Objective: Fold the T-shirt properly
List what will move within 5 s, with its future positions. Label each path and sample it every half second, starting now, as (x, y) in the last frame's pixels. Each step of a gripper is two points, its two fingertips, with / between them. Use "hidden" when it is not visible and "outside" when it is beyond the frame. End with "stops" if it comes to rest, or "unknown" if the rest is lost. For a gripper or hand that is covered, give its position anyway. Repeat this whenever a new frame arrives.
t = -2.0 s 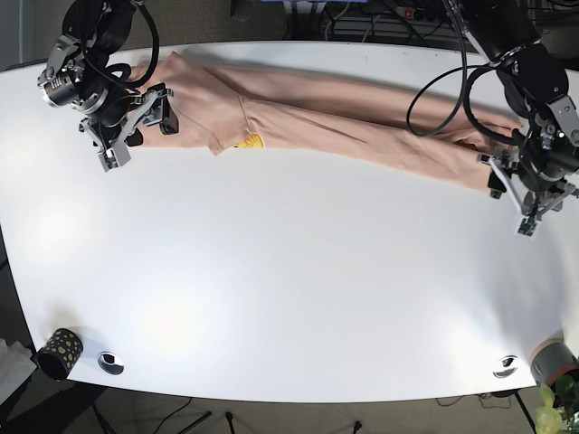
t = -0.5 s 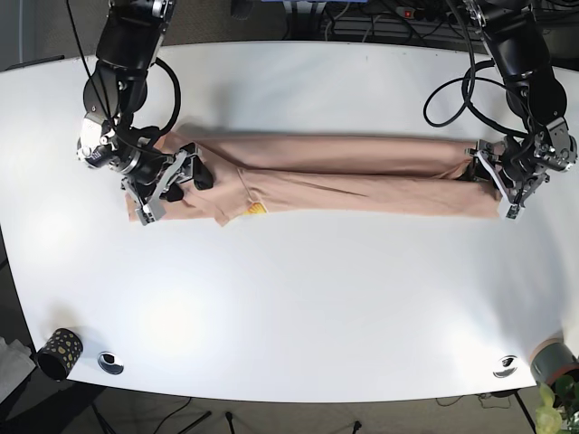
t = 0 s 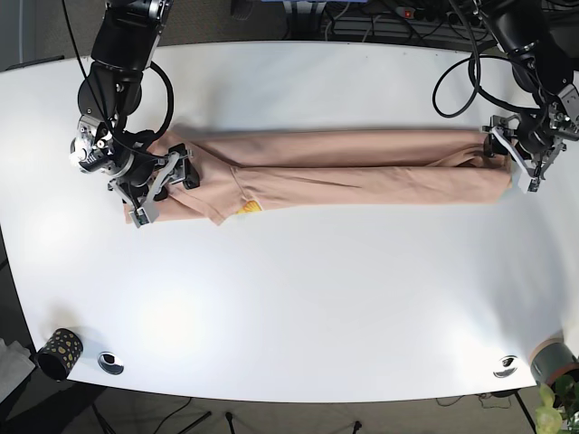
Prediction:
peach T-shirt with yellow print: (318, 172) (311, 171) (310, 171) (307, 171) (293, 171) (271, 172) (250, 175) (244, 175) (239, 176) (244, 176) (244, 176)
robot's left gripper: (513, 156)/(489, 150) (529, 182)/(495, 178) (506, 179)/(476, 179) (485, 184)/(464, 184) (466, 179)/(462, 178) (405, 201)/(401, 199) (336, 220)/(331, 217) (325, 217)/(307, 208) (271, 221)/(248, 204) (359, 220)/(333, 207) (389, 185)/(374, 172)
robot's right gripper: (190, 186)/(161, 194) (190, 186)/(160, 195) (190, 185)/(160, 194) (193, 185)/(163, 193) (201, 185)/(171, 193) (201, 184)/(171, 193) (201, 184)/(171, 193) (201, 184)/(171, 193) (201, 184)/(172, 193) (198, 195)/(167, 205) (254, 189)/(226, 204)

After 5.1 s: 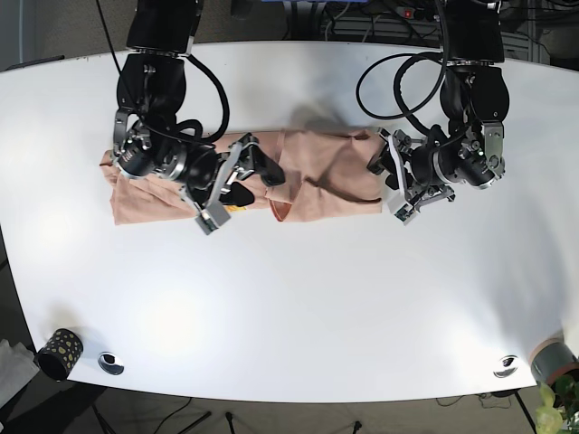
peach T-shirt with yellow print: (244, 176) (244, 176) (237, 183) (239, 182) (240, 181) (256, 179) (266, 178) (265, 180) (265, 183) (268, 185) (271, 186)
robot's left gripper: (390, 185)/(374, 172) (391, 185)/(376, 172) (391, 187)/(375, 173) (370, 224)/(353, 210) (344, 202)/(330, 189) (377, 192)/(364, 179) (382, 193)/(369, 179) (383, 193)/(370, 179) (371, 193)/(358, 180) (327, 192)/(314, 180) (307, 190)/(293, 179)
robot's right gripper: (275, 183)/(247, 199) (319, 162)/(294, 179) (250, 187)/(225, 201) (135, 219)/(113, 220) (77, 218)/(62, 208) (100, 193)/(84, 183) (161, 190)/(142, 186) (163, 191)/(157, 190) (150, 198)/(148, 198) (200, 204)/(196, 206) (270, 201)/(267, 203)

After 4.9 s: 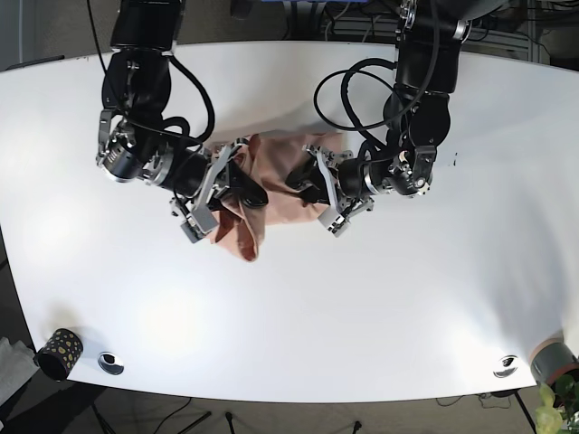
peach T-shirt with yellow print: (271, 187) (271, 181) (281, 182) (288, 184) (288, 184) (286, 184) (284, 184) (282, 184) stops
robot's left gripper: (309, 191)/(295, 179) (307, 191)/(293, 179) (350, 225)/(333, 213) (424, 219)/(408, 206) (392, 196)/(378, 183) (368, 190)/(354, 177) (368, 190)/(354, 178) (364, 195)/(350, 183) (372, 194)/(359, 182) (378, 199)/(364, 187) (362, 200)/(348, 189)
robot's right gripper: (257, 204)/(255, 206) (292, 184)/(271, 200) (266, 194)/(235, 218) (306, 158)/(278, 188) (335, 165)/(308, 196) (323, 173)/(320, 176) (325, 192)/(324, 193) (362, 175)/(362, 176) (350, 196)/(348, 198) (308, 223)/(273, 247) (302, 219)/(294, 224)

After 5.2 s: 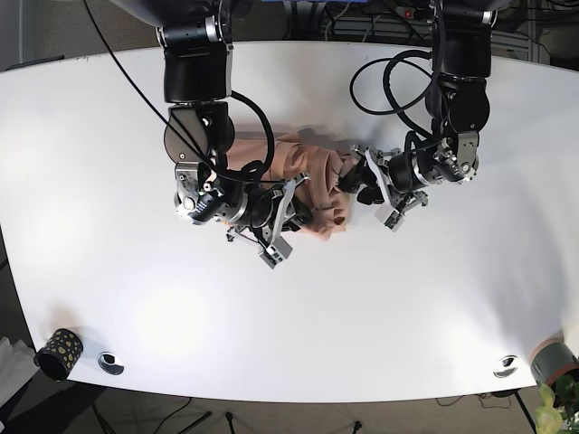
peach T-shirt with yellow print: (280, 184) (283, 191) (286, 197) (288, 201) (285, 200) (284, 200) (280, 204) (277, 205) (276, 205) (280, 205) (321, 203)
robot's left gripper: (362, 200)/(348, 189) (354, 196)/(340, 185) (351, 193)/(337, 181) (371, 193)/(358, 177) (335, 221)/(322, 201) (314, 196)/(302, 181) (365, 187)/(354, 172) (372, 225)/(358, 210) (318, 241)/(304, 228) (345, 230)/(331, 221) (378, 227)/(364, 215)
robot's right gripper: (304, 219)/(298, 224) (315, 228)/(313, 230) (342, 225)/(340, 226) (335, 241)/(305, 264) (249, 246)/(245, 248) (255, 234)/(251, 235) (242, 239)/(239, 240) (236, 258)/(233, 260) (235, 251)/(231, 253) (221, 240)/(218, 241) (201, 257)/(197, 258)

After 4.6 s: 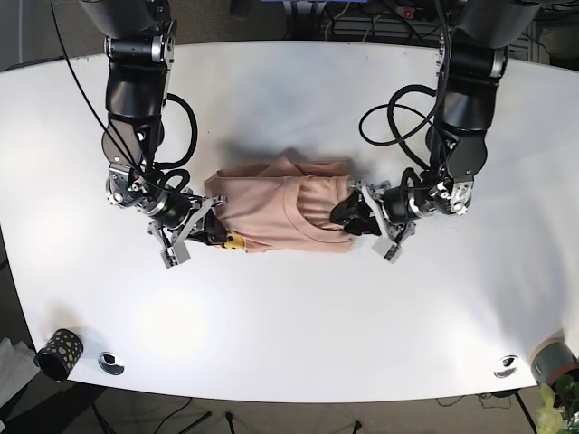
peach T-shirt with yellow print: (281, 205) (327, 202) (339, 202) (339, 202) (347, 214) (362, 210) (372, 206) (373, 208) (394, 214) (455, 211) (530, 184)
robot's left gripper: (354, 227)/(340, 218) (387, 228)/(373, 217) (372, 204)/(357, 188) (383, 181)/(369, 167) (407, 214)/(392, 204) (422, 238)/(407, 227) (411, 252)/(390, 239) (396, 250)/(357, 242) (384, 222)/(347, 210) (464, 205)/(433, 188) (554, 184)/(525, 171)
robot's right gripper: (218, 240)/(215, 241) (201, 260)/(198, 261) (245, 262)/(242, 264) (269, 257)/(266, 258) (271, 234)/(268, 235) (303, 177)/(301, 179) (346, 150)/(343, 154) (288, 177)/(285, 180) (262, 196)/(259, 198) (259, 207)/(255, 209) (259, 212)/(256, 214)

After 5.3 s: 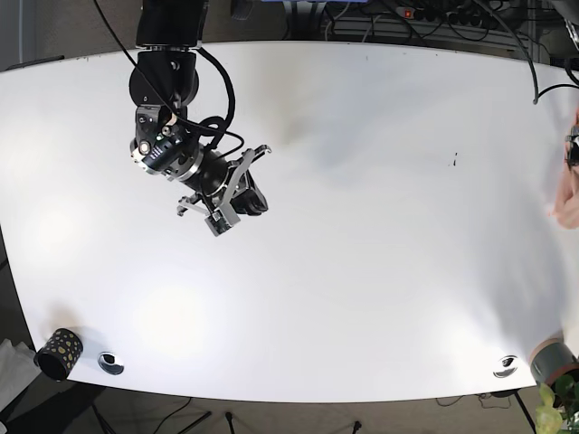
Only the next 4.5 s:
robot's left gripper: outside/(566, 150) outside/(576, 163) (563, 238)/(529, 229) (466, 223)/(425, 214) (429, 156)/(393, 148) (423, 99)/(386, 92) (427, 23)/(390, 17) outside outside outside
robot's right gripper: (258, 210)/(255, 212) (254, 211)/(250, 214) (204, 227)/(200, 229) (187, 216)/(184, 218) (183, 163)/(180, 164) (183, 102)/(180, 103) (164, 42)/(160, 43) outside outside (222, 5)/(219, 5)

